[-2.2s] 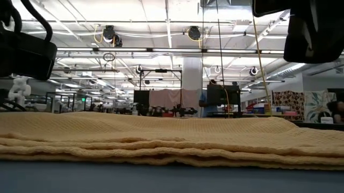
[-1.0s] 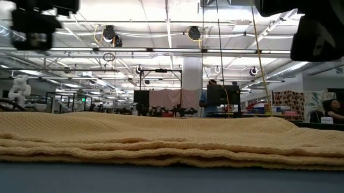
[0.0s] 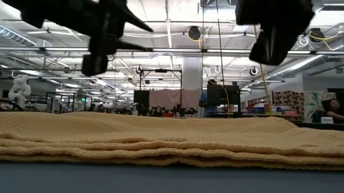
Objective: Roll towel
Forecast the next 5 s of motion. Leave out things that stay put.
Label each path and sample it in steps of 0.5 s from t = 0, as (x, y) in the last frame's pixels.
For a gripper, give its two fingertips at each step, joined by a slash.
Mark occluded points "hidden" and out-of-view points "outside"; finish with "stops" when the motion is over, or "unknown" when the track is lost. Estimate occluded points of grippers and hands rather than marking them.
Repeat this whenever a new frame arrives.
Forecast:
yellow waffle towel: (172, 139) (172, 140) (172, 140) (172, 140) (172, 139) (172, 139) (172, 139) (172, 139) (172, 139) (172, 139) (181, 137)
robot's left gripper: (147, 47)/(152, 29) (92, 113)/(93, 110) (94, 125)/(95, 124) (123, 74)/(124, 72) (117, 29)/(116, 25) (86, 28)/(82, 22) (107, 64)/(106, 60) (120, 57)/(120, 53) (113, 75)/(112, 71) (107, 114)/(106, 112) (107, 136)/(107, 136)
robot's right gripper: (275, 57)/(273, 60) (265, 110)/(265, 110) (218, 94)/(218, 94) (215, 88)/(215, 88) (217, 82)/(217, 82) (238, 74)/(238, 74) (232, 84)/(232, 84) (233, 100)/(233, 100) (237, 109)/(237, 109) (245, 117)/(245, 117) (261, 129)/(261, 129)

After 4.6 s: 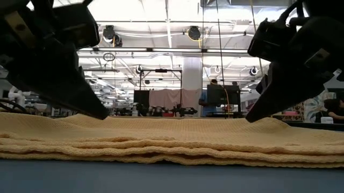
yellow waffle towel: (172, 139) (183, 136) (195, 139) (204, 142) (208, 143) (212, 143) (212, 140) (212, 138) stops
robot's left gripper: (106, 117)/(106, 115) (112, 136)/(112, 136) (133, 129)/(133, 130) (116, 63)/(116, 60) (66, 127)/(63, 127) (95, 143)/(95, 145) (113, 134)/(114, 136) (104, 91)/(103, 91) (105, 125)/(105, 126) (124, 134)/(125, 135) (115, 92)/(115, 92)
robot's right gripper: (248, 120)/(248, 120) (266, 133)/(266, 133) (267, 149)/(267, 149) (259, 50)/(259, 50) (261, 90)/(261, 90) (276, 142)/(276, 142) (267, 123)/(267, 123) (263, 86)/(263, 86) (268, 124)/(268, 124) (265, 139)/(265, 139) (249, 102)/(249, 102)

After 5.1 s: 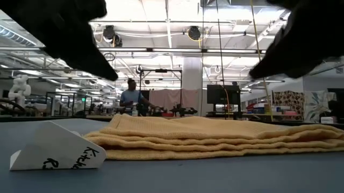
yellow waffle towel: (212, 137) (212, 137) (212, 138) (198, 139) (184, 136) (181, 136) (179, 136) (178, 137) (177, 137) (175, 137) (169, 136)
robot's left gripper: (117, 79)/(117, 79) (119, 109)/(119, 110) (124, 116)/(125, 116) (135, 121)/(136, 123) (141, 95)/(141, 95) (131, 128)/(131, 129) (130, 80)/(130, 79) (98, 45)/(70, 24) (143, 67)/(114, 60) (156, 106)/(143, 116) (187, 83)/(190, 74)
robot's right gripper: (252, 80)/(252, 80) (276, 86)/(276, 86) (194, 101)/(194, 101) (169, 142)/(169, 142) (151, 101)/(151, 101) (175, 103)/(175, 103) (233, 40)/(233, 40) outside outside/(307, 102) (331, 153)/(295, 133) (288, 146)/(270, 133)

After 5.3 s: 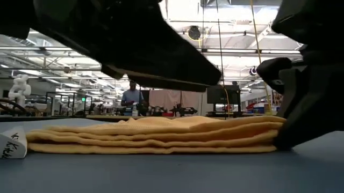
yellow waffle towel: (164, 136) (156, 131) (150, 127) (159, 133) (157, 132) (154, 131) (152, 132) (155, 133) (157, 133) (167, 132) (167, 116)
robot's left gripper: (207, 85)/(218, 76) (204, 102)/(219, 108) (201, 110)/(217, 115) (193, 129)/(198, 133) (188, 137)/(192, 141) (189, 135)/(195, 138) (153, 99)/(150, 95) (51, 120)/outside (56, 118)/outside (49, 157)/(34, 167) (82, 95)/(79, 96)
robot's right gripper: (274, 143)/(273, 142) (250, 122)/(249, 122) (237, 106)/(237, 106) (288, 116)/(249, 101) (285, 146)/(247, 119) (254, 140)/(237, 126) (253, 134)/(252, 133) (245, 124)/(244, 124) (245, 125)/(244, 125) (246, 125)/(245, 125) (272, 87)/(272, 87)

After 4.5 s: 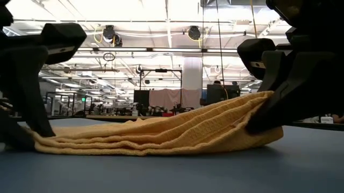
yellow waffle towel: (167, 132) (167, 116) (167, 112) (165, 114) (164, 116) (164, 116) (166, 113) (171, 93) (174, 95) (178, 107) (183, 131)
robot's left gripper: (49, 157)/(34, 167) (82, 95)/(79, 96) (96, 116)/(73, 131) (41, 66)/outside (60, 105)/outside (80, 128)/(42, 171) (72, 158)/(56, 178) (48, 103)/(44, 104) (45, 68)/(41, 66) (5, 26)/outside (63, 120)/(60, 119)
robot's right gripper: (246, 125)/(245, 125) (272, 87)/(272, 87) (248, 82)/(248, 82) (244, 87)/(244, 87) (241, 87)/(241, 87) (241, 87)/(241, 87) (242, 87)/(242, 87) (292, 75)/(292, 75) (318, 64)/(318, 64) outside outside

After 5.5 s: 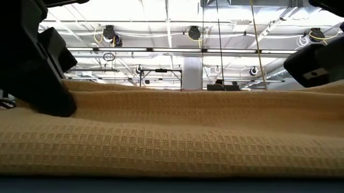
yellow waffle towel: (183, 132) (180, 136) (177, 138) (172, 144) (173, 145) (176, 145) (180, 141) (185, 138) (190, 135) (198, 132) (204, 130)
robot's left gripper: (73, 114)/(70, 113) (84, 113)/(81, 112) (76, 115)/(73, 113) (103, 114)/(95, 108) (83, 18)/outside (98, 115)/(50, 149) (88, 175)/outside (50, 96)/(43, 92) (61, 158)/(56, 156) (51, 162)/(48, 157) (99, 153)/(99, 149)
robot's right gripper: outside/(334, 121) outside/(340, 61) outside/(323, 105) outside/(325, 146) outside/(338, 156) outside outside outside outside outside outside

